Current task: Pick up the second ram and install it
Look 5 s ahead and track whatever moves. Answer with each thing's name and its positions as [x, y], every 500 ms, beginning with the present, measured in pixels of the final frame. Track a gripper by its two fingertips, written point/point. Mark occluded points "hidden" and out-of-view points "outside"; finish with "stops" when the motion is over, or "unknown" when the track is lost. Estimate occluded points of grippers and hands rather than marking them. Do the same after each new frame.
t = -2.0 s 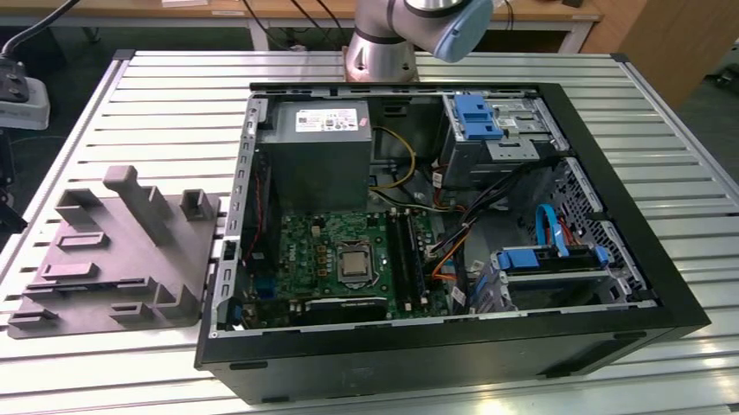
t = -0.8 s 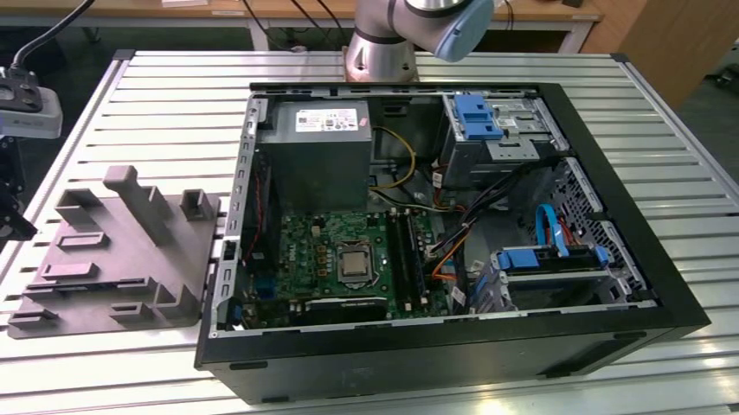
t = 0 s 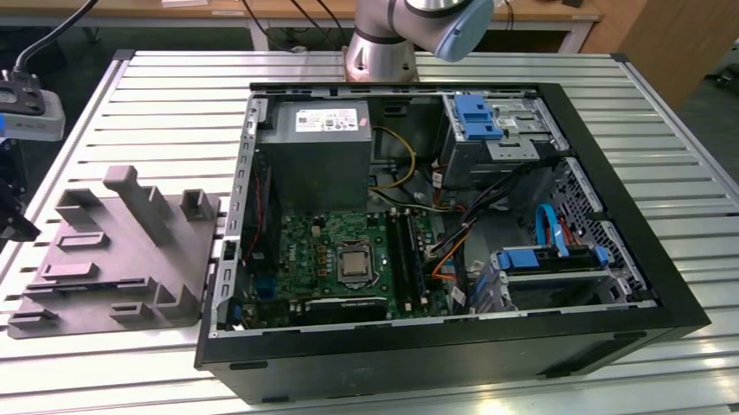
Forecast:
gripper: [37, 247]/[37, 247] [40, 249]/[40, 249] [44, 251]/[44, 251] [44, 252]/[44, 252] [46, 256]/[46, 256] [48, 260]/[48, 260] [52, 263]/[52, 263] [57, 264]/[57, 264] [62, 266]/[61, 267] [66, 268]/[66, 268] [69, 272]/[69, 272]

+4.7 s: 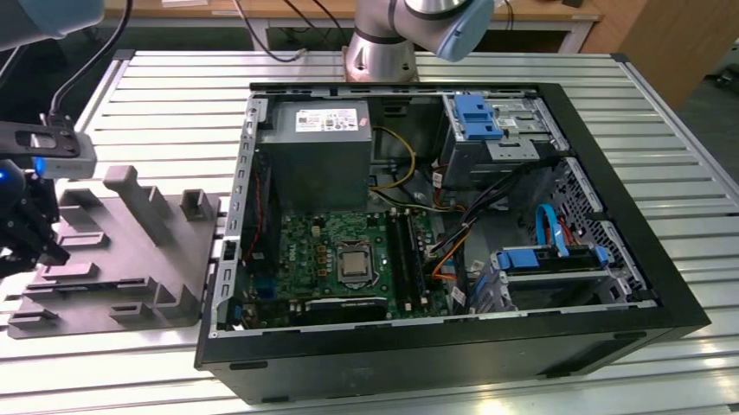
gripper: [67, 270]/[67, 270] [71, 273]/[71, 273] [73, 276]/[73, 276] [75, 278]/[75, 279] [77, 281]/[77, 282] [79, 284]/[79, 284] [81, 285]/[81, 285] [81, 285]/[81, 285] [83, 280]/[79, 290] [85, 275]/[76, 296] [87, 277]/[79, 297]

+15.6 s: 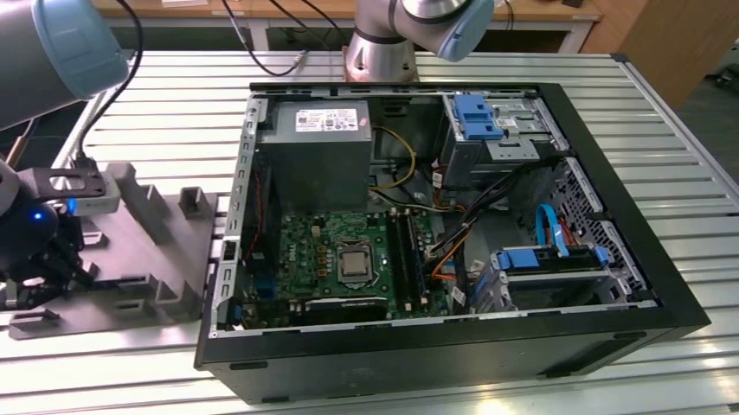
RAM stick: [90, 286] [91, 286] [91, 287] [91, 287] [90, 286] [89, 285] [87, 282] [84, 280] [81, 277] stops
gripper: [93, 291]/[92, 293] [93, 291]/[93, 293] [93, 291]/[92, 292] [92, 291]/[92, 292] [93, 291]/[93, 292] [91, 289]/[91, 291] [88, 286]/[87, 288] [83, 283]/[83, 285] [80, 280]/[79, 282] stops

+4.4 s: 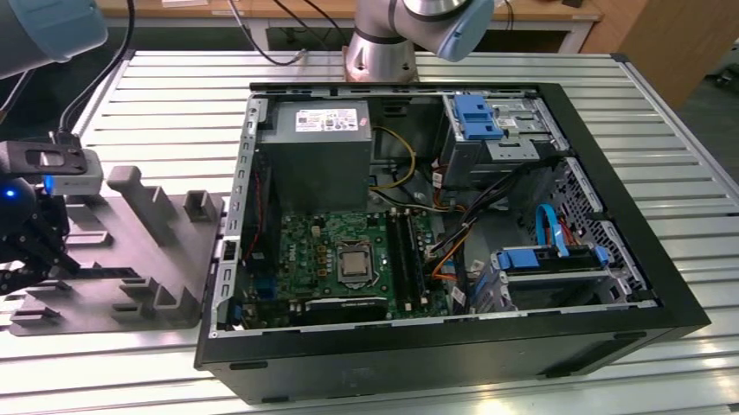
RAM stick: [78, 274] [78, 274] [78, 274] [76, 272] [72, 269] [68, 266] [63, 261] [58, 256] [54, 252] [48, 247] [42, 240]
gripper: [78, 279]/[78, 281] [78, 279]/[78, 281] [78, 279]/[78, 280] [75, 277]/[74, 278] [71, 274]/[70, 275] [67, 270]/[66, 272] [62, 267]/[62, 268] [57, 262]/[56, 264] [51, 258]/[50, 259] [44, 253]/[43, 254] [37, 247]/[36, 249]

